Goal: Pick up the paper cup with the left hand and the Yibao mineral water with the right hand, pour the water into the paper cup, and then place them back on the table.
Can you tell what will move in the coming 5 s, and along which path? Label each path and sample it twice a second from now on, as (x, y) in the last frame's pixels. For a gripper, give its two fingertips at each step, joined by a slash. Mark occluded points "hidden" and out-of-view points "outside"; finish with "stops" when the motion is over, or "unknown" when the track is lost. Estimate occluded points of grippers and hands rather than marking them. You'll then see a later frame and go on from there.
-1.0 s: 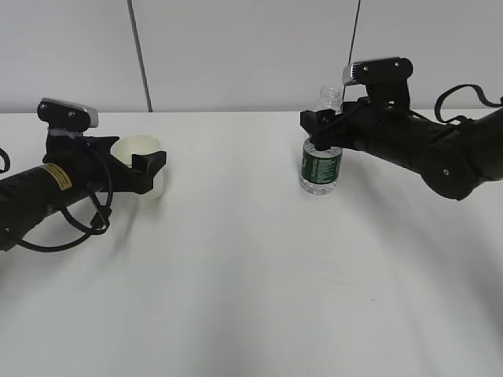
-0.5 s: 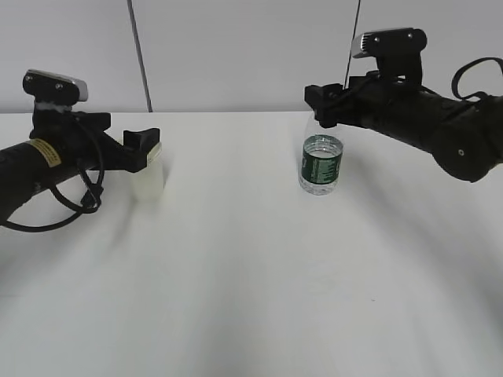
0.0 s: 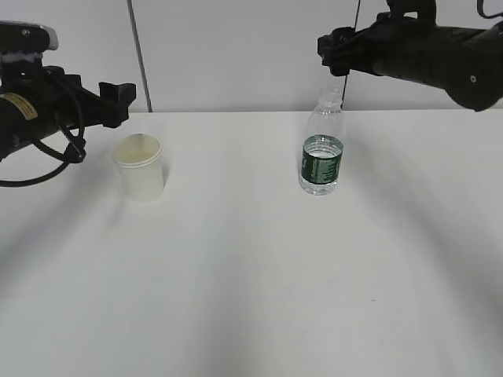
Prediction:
robot's left gripper: (92, 84)/(128, 90) (72, 74)/(110, 78) (47, 63)/(89, 63) (29, 94)/(76, 91) (25, 111)/(72, 109) (25, 111)/(72, 109) (8, 96)/(57, 93) outside outside outside outside
robot's right gripper: (325, 50)/(361, 44) (342, 25)/(381, 19) outside (419, 18)/(469, 13) (403, 23)/(452, 22) (425, 43)/(478, 43) (456, 97)/outside outside outside outside outside

